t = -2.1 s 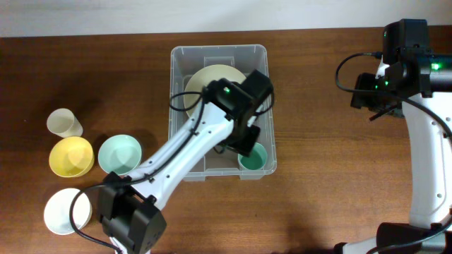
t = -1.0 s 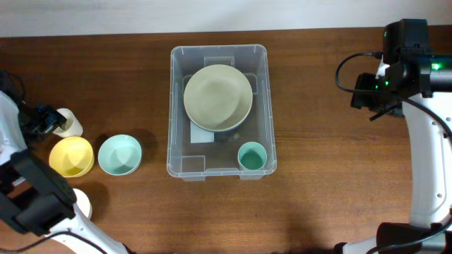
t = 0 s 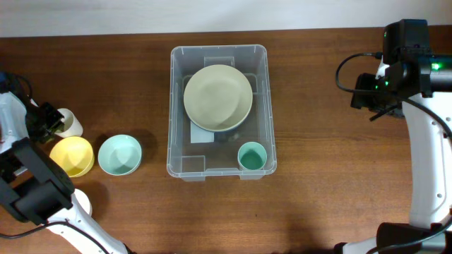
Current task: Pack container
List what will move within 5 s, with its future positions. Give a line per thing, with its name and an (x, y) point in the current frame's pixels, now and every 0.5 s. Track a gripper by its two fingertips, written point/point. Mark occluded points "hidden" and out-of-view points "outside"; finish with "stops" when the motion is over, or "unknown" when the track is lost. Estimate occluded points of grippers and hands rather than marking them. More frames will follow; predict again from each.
cream cup: (66, 123) (82, 89) (170, 93) (253, 135) (252, 149) (253, 155) (253, 155) (253, 155) (253, 155) (253, 155) (249, 156)
small teal bowl: (120, 155) (120, 155) (120, 155) (120, 155) (120, 155) (120, 155) (120, 155) (120, 155) (117, 155) (133, 106) (180, 141)
robot's left gripper: (58, 136)/(63, 131) (65, 115)/(65, 115) (179, 90)/(179, 90) (243, 139)/(243, 139) (234, 142)/(242, 145) (177, 118)/(202, 120) (103, 128)/(130, 117) (126, 153)/(145, 146) (137, 152)/(137, 152) (157, 98)/(157, 98) (209, 146)/(209, 146)

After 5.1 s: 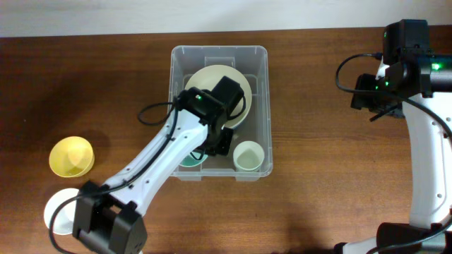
small yellow bowl: (71, 157) (71, 157) (71, 157) (71, 157) (81, 161) (91, 127) (126, 135) (162, 142) (197, 150) stops
robot's left gripper: (210, 151)/(210, 151) (193, 153)/(209, 156) (70, 130)/(96, 116) (84, 153)/(103, 141) (101, 154)/(101, 154) (113, 114)/(113, 114) (196, 120)/(196, 120) (202, 145)/(220, 149) (111, 122)/(142, 113) (66, 190)/(88, 164) (81, 207)/(94, 188)

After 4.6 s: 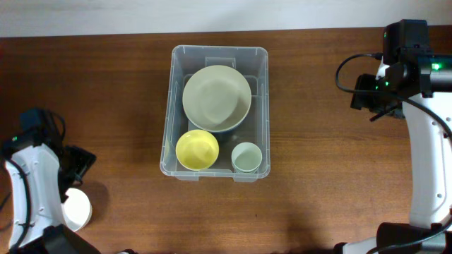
small white bowl: (68, 211) (68, 211) (73, 202) (99, 149) (181, 134) (196, 147) (197, 149) stops
robot's left gripper: (69, 199)/(88, 172) (82, 203)/(89, 192) (84, 198)/(84, 198) (110, 114)/(110, 114) (202, 124)/(202, 124) (203, 142)/(227, 143) (128, 92)/(164, 80) (56, 105)/(90, 79) (52, 107)/(86, 80) (52, 104)/(87, 79) (63, 92)/(104, 78)
robot's right gripper: (357, 101)/(384, 106) (357, 101)/(384, 107) (357, 101)/(384, 107) (357, 101)/(384, 107) (357, 101)/(384, 107) (357, 101)/(384, 107) (344, 73)/(355, 74) (285, 68)/(288, 68) (263, 76)/(266, 76) (275, 79)/(283, 78) (327, 71)/(361, 76)

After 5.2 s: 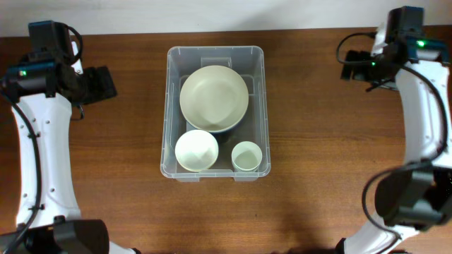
robot's left gripper: (68, 101)/(108, 88) (94, 156)/(136, 147) (99, 203)/(140, 190) (99, 203)/(140, 191) (99, 204)/(140, 191) (99, 204)/(140, 191) (99, 204)/(140, 191) (99, 204)/(140, 191) (99, 176)/(139, 167) (104, 158)/(145, 155) (109, 162)/(148, 160)
robot's right gripper: (342, 72)/(377, 80) (352, 110)/(393, 120) (340, 167)/(378, 177) (340, 167)/(378, 178) (330, 152)/(371, 149) (315, 157)/(353, 151) stops

